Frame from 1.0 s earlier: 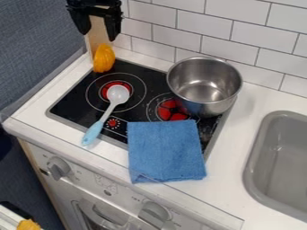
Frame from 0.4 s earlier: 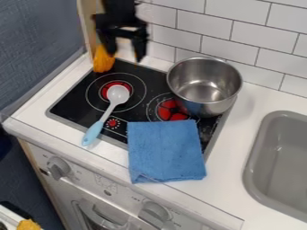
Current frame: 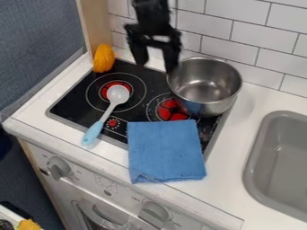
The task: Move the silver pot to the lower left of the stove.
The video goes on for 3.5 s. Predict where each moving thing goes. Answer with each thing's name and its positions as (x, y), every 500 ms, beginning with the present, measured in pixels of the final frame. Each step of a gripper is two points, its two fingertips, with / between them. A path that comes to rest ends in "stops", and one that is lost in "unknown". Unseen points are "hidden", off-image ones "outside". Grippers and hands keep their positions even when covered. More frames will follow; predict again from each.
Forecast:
silver pot: (204, 87) (201, 81) (198, 75) (181, 63) (106, 28) (65, 69) (64, 89) (67, 93)
black robot gripper: (141, 65)/(170, 73) (147, 67)/(168, 72) (153, 70)/(165, 71) (144, 66)/(149, 65) (71, 38)/(75, 37) (33, 76)/(39, 75) (33, 96)/(38, 94) (36, 101)/(42, 98)

